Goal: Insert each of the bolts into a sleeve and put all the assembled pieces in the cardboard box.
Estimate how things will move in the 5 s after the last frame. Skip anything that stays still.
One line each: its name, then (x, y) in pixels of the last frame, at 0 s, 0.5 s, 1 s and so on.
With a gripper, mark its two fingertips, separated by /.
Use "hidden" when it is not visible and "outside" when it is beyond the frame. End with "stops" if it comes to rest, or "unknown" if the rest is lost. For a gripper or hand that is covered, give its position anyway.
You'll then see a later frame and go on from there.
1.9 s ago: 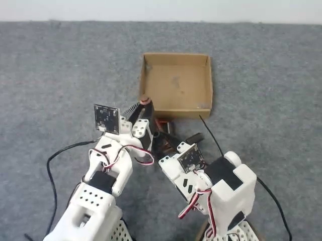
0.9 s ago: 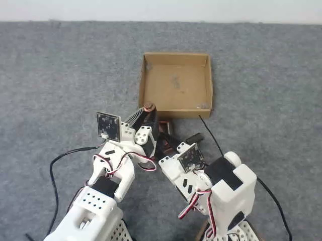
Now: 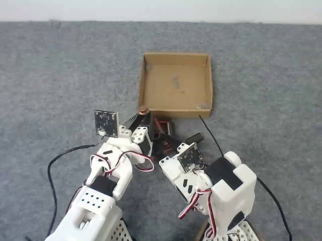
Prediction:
copper bolt: (145, 117) (144, 114) (145, 117) (147, 120) (150, 121) (154, 122) (158, 128) (162, 133) (161, 132) (162, 130) (164, 130)
black sleeve: (156, 137) (156, 138) (158, 138) (158, 137) (159, 137) (159, 137) (161, 135) (162, 134) (162, 133) (163, 131) (165, 130)
left gripper: (140, 112)/(149, 112) (138, 109)/(148, 108) (139, 113)/(149, 112) (142, 116)/(151, 116) (145, 117)/(155, 117) (149, 118)/(158, 119) (153, 125)/(162, 127) (156, 130)/(166, 133) (155, 129)/(167, 132) (138, 123)/(154, 126) (112, 119)/(129, 118)
right gripper: (152, 140)/(161, 134) (153, 141)/(162, 135) (154, 140)/(164, 134) (154, 139)/(163, 134) (155, 139)/(164, 134) (156, 139)/(164, 134) (157, 137)/(166, 132) (158, 136)/(168, 131) (158, 136)/(168, 132) (159, 135)/(169, 131) (161, 133)/(170, 128)

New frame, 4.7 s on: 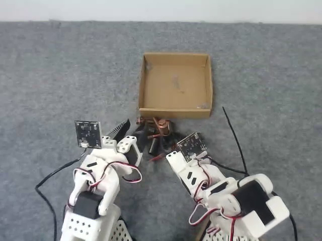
copper bolt: (163, 129) (165, 130) (170, 120) (180, 99) (187, 76) (190, 64) (189, 79) (187, 90) stops
black sleeve: (164, 130) (166, 131) (170, 122) (180, 100) (187, 76) (190, 63) (189, 79) (187, 90) stops
left gripper: (129, 119)/(145, 124) (102, 119)/(118, 114) (97, 130)/(113, 124) (96, 136)/(105, 133) (96, 141)/(101, 138) (96, 143)/(101, 141) stops
right gripper: (160, 135)/(170, 130) (162, 132)/(171, 127) (165, 120)/(176, 114) (175, 97)/(187, 93) (182, 72)/(194, 69) (186, 60)/(197, 57) (185, 76)/(197, 74) (185, 89)/(200, 87) (194, 102)/(210, 100) (204, 137)/(219, 140) (198, 136)/(213, 142)

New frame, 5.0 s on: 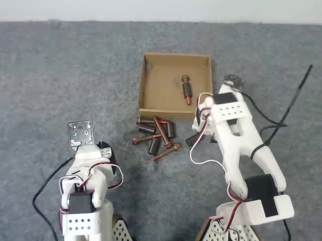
black sleeve: (194, 139) (194, 140) (192, 142) (191, 143) hidden hidden hidden hidden (242, 152) hidden hidden
left gripper: (96, 143)/(101, 141) (96, 143)/(101, 141) (96, 143)/(101, 141) (96, 143)/(101, 141) (96, 143)/(101, 141) (96, 143)/(101, 141) (96, 143)/(101, 141) (96, 143)/(101, 141) (96, 143)/(101, 141) (91, 134)/(95, 132) (86, 128)/(93, 126)
right gripper: (198, 136)/(213, 142) (193, 133)/(207, 139) (188, 136)/(202, 141) (190, 139)/(203, 142) (190, 145)/(201, 140) (191, 149)/(199, 140) (192, 148)/(198, 140) (204, 143)/(212, 138) (238, 152)/(248, 152) (241, 156)/(251, 158) (242, 157)/(251, 159)

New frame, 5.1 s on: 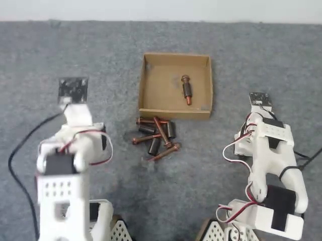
copper bolt: (147, 139) (147, 139) (147, 139) (145, 136) (140, 130) (140, 130) (140, 130) (140, 130) (136, 132) (133, 134) (131, 138)
left gripper: (85, 127)/(93, 125) (128, 143)/(139, 141) (132, 145)/(145, 144) (134, 142)/(146, 140) (134, 132)/(143, 127) (134, 131)/(143, 125) (135, 131)/(143, 125) (135, 131)/(144, 126) (131, 133)/(140, 127) (127, 134)/(137, 128) (126, 136)/(136, 131)

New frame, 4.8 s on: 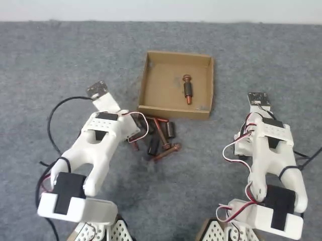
left gripper: (126, 135)/(136, 129) (125, 137)/(137, 134) (124, 136)/(136, 133) (124, 135)/(135, 132) (124, 135)/(135, 132) (120, 132)/(129, 130) stops
right gripper: (242, 157)/(251, 159) (242, 157)/(251, 159) (242, 158)/(251, 159) (242, 158)/(251, 159) (242, 158)/(251, 159) (240, 157)/(250, 158) (232, 125)/(242, 124) (213, 75)/(223, 73) (196, 87)/(207, 84) (180, 99)/(190, 96) (163, 110)/(174, 107)

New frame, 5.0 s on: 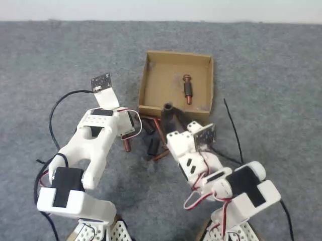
black sleeve: (168, 110) (166, 125) (166, 124) (164, 125) (159, 129) (153, 134) (151, 134) stops
copper bolt: (125, 137) (124, 135) (120, 121) (121, 95) (134, 103) (146, 111) (144, 113) stops
left gripper: (119, 133)/(129, 130) (118, 131)/(128, 128) (114, 115)/(124, 112) (113, 87)/(123, 84) (127, 96)/(137, 94) (140, 106)/(151, 105) (138, 107)/(149, 107) (137, 109)/(147, 109) (137, 110)/(147, 110) (138, 110)/(148, 110) (139, 110)/(150, 110)
right gripper: (163, 110)/(174, 107) (161, 126)/(171, 122) (161, 125)/(171, 121) (160, 126)/(169, 122) (155, 131)/(164, 126) (150, 136)/(158, 131) (148, 136)/(156, 132) stops

